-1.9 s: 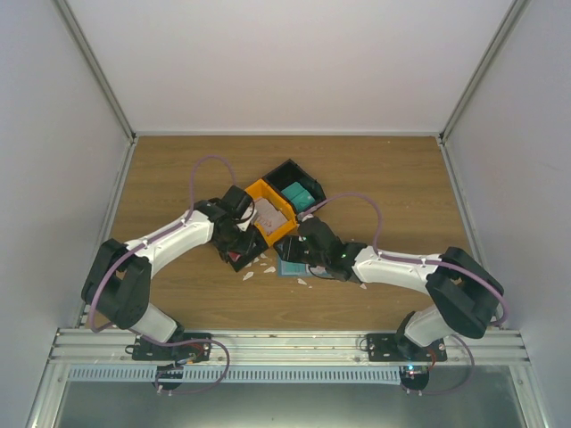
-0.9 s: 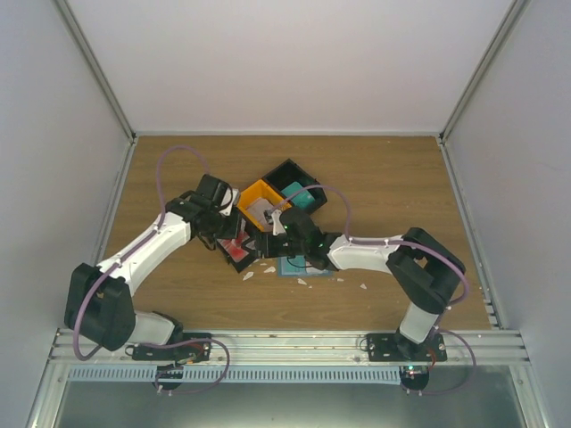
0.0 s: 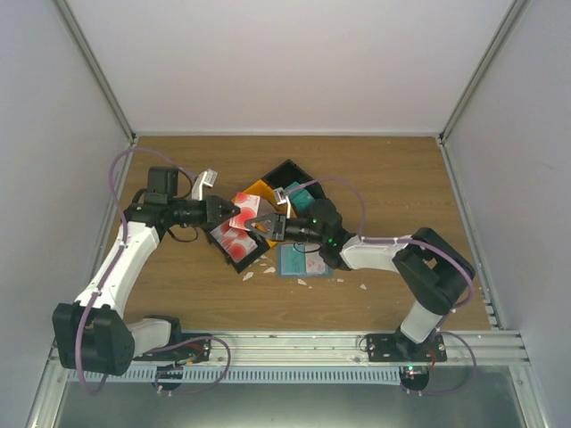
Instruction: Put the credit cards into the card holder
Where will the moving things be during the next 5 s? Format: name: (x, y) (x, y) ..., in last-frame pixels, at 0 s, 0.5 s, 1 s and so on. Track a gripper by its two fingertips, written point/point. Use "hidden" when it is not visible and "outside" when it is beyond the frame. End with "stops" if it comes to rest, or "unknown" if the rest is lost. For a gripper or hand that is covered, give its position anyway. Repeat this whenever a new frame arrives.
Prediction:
red and white credit card: (245, 211) (253, 213) (252, 214) (253, 213) (251, 215) (250, 217) (250, 217) (256, 217) (287, 222) (306, 252) (308, 260)
red and white credit card: hidden hidden hidden hidden hidden (247, 216) (240, 215) (225, 212) (245, 232) (272, 265) (272, 268)
robot's left gripper: (236, 211)/(240, 210) (232, 211)/(237, 210) (236, 214)/(240, 213) (233, 212)/(239, 210) (237, 216)/(239, 214) (239, 221)/(242, 220) (240, 222)/(240, 222) (222, 215)/(222, 215) (240, 234)/(241, 234) (270, 267)/(271, 267) (271, 273)/(272, 273)
robot's right gripper: (247, 223)/(247, 223) (254, 226)/(255, 226) (254, 227)/(254, 227) (255, 225)/(255, 225) (253, 227)/(253, 227) (251, 229)/(251, 229) (249, 229)/(250, 230) (256, 227)/(256, 227) (287, 230)/(288, 230) (308, 261)/(309, 261) (310, 269)/(311, 269)

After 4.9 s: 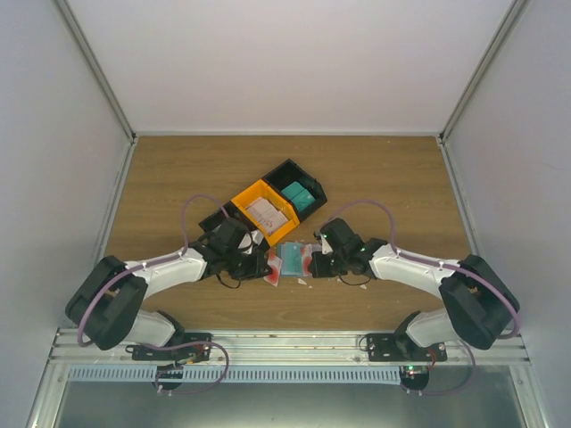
red and white credit card: (308, 259) (307, 260) (306, 260) (306, 260) (306, 260) (309, 255) (330, 242) (324, 242) (309, 246) (308, 252) (306, 256)
red and white credit card: (272, 268) (272, 268) (272, 265) (274, 266) (274, 266) (280, 268) (296, 262) (286, 263) (268, 266) (258, 256) (254, 251)
black bin with red cards: (232, 234) (232, 234) (232, 234) (232, 234) (232, 234) (232, 234) (233, 236) (233, 235) (231, 232) (223, 222) (218, 215)
orange bin with pale cards: (265, 212) (265, 212) (265, 212) (265, 212) (265, 212) (265, 212) (265, 212) (265, 212) (264, 211) (258, 204) (254, 200)
robot's left gripper: (271, 272)/(271, 272) (271, 272)/(271, 272) (272, 267)/(272, 267) (272, 268)/(272, 268) (271, 268)/(272, 268) (278, 271)/(278, 271) (295, 264)/(296, 264) (289, 255)/(290, 255) (265, 272)/(266, 272) (253, 257)/(254, 257) (253, 253)/(254, 253)
robot's right gripper: (309, 269)/(310, 269) (310, 269)/(311, 269) (309, 269)/(310, 269) (309, 269)/(310, 269) (309, 269)/(310, 269) (310, 268)/(310, 268) (334, 249)/(335, 249) (325, 248)/(325, 248) (312, 255)/(312, 255) (314, 261)/(314, 261) (309, 266)/(309, 266)

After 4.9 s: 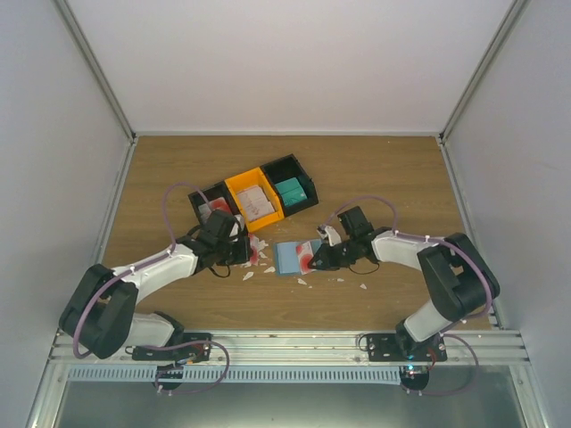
red and white credit card: (252, 251) (263, 252) (266, 256) (266, 259) (267, 260) (268, 262) (269, 263) stops
robot's left gripper: (251, 252)/(252, 252) (262, 256)/(262, 256) (264, 259)/(265, 259) (265, 262)/(265, 262) (266, 263)/(267, 263) (268, 265)/(268, 265) stops
robot's right gripper: (309, 266)/(310, 266) (307, 262)/(308, 262) (310, 258)/(310, 258) (306, 261)/(306, 261) (302, 265)/(303, 265) (293, 263)/(300, 265) (291, 261)/(303, 263) (297, 258)/(311, 261) (306, 257)/(318, 259) (314, 257)/(318, 257) (310, 258)/(311, 258)

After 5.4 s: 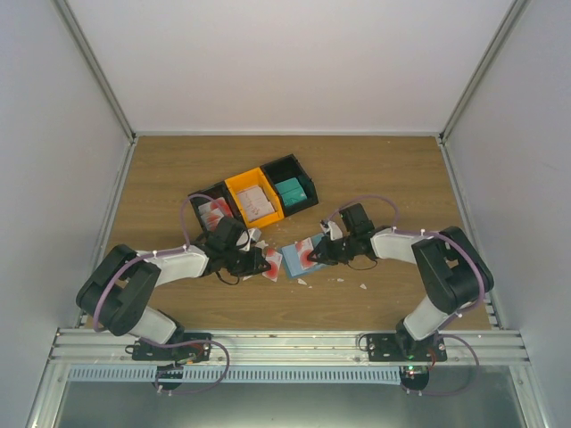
red and white credit card: (306, 253) (307, 256) (309, 257) (310, 256) (312, 256) (310, 256) (302, 257) (297, 258) (295, 258) (285, 259) (283, 259)
red and white credit card: (272, 265) (273, 264) (274, 266) (274, 266) (275, 266) (275, 267) (274, 266) (266, 255) (276, 244) (282, 256) (282, 257)
blue card holder: (308, 256) (309, 258) (310, 259) (312, 258) (313, 258) (314, 257) (311, 257) (307, 258) (306, 258) (296, 259) (294, 259)
robot's left gripper: (269, 268)/(270, 268) (270, 267)/(270, 267) (271, 268)/(271, 268) (271, 269)/(272, 269) (272, 269)/(272, 269) (273, 270)/(273, 270) (275, 269)/(275, 269) (264, 258)/(265, 257) (274, 247)/(275, 247) (282, 260)/(282, 260) (283, 267)/(284, 266)
robot's right gripper: (309, 259)/(309, 259) (308, 262)/(308, 262) (306, 260)/(316, 262) (304, 257)/(322, 259) (307, 253)/(327, 254) (303, 255)/(322, 255) (294, 257)/(310, 257) (313, 242)/(330, 242) (324, 261)/(336, 261) (314, 265)/(322, 265) (310, 266)/(318, 266)

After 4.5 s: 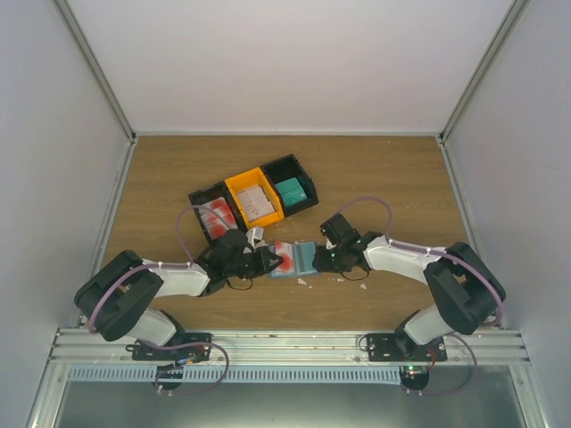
red and white credit card: (285, 259) (283, 259) (282, 259) (282, 259) (283, 259) (283, 259) (283, 259) (285, 261) (283, 265) (277, 269) (267, 272)
red and white credit card: (283, 257) (282, 257) (281, 258) (283, 258) (285, 258) (284, 259) (286, 259) (290, 261) (289, 264) (283, 268) (273, 271)
blue card holder: (295, 259) (294, 259) (293, 259) (293, 259) (293, 259) (293, 259) (292, 260) (289, 262) (285, 265) (279, 269) (269, 272)
robot's left gripper: (282, 260)/(282, 260) (283, 266)/(284, 266) (282, 260)/(282, 260) (284, 262)/(285, 262) (285, 263)/(285, 263) (284, 265)/(285, 265) (285, 266)/(285, 266) (290, 266)/(290, 265) (286, 271)/(292, 269) (276, 275)/(287, 270) (264, 277)/(285, 270)

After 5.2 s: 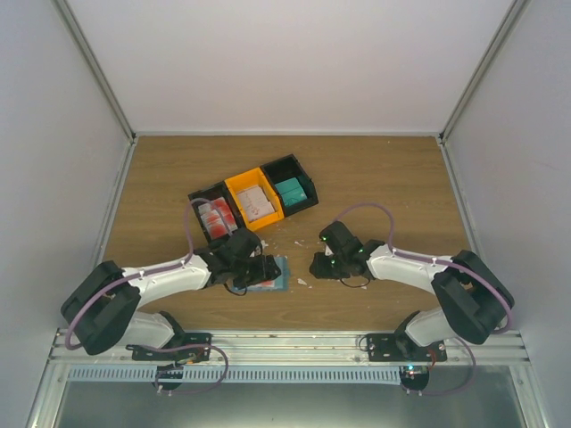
red and white credit card: (266, 273) (276, 269) (277, 269) (280, 270) (285, 271) stops
blue card holder: (262, 274) (271, 270) (271, 270) (272, 271) (274, 274) stops
robot's left gripper: (258, 278)/(280, 271) (255, 276)/(279, 275) (258, 272)/(270, 270) (269, 271)/(279, 269) (275, 274)/(284, 272) (261, 261)/(276, 258) (241, 275)/(251, 270) (250, 277)/(257, 274) (253, 279)/(259, 276) (256, 278)/(263, 275) (263, 279)/(269, 275)
robot's right gripper: (310, 270)/(319, 270) (308, 267)/(319, 268) (296, 267)/(308, 266) (293, 269)/(301, 269) (294, 268)/(302, 268) (291, 257)/(303, 255) (271, 278)/(278, 275) stops

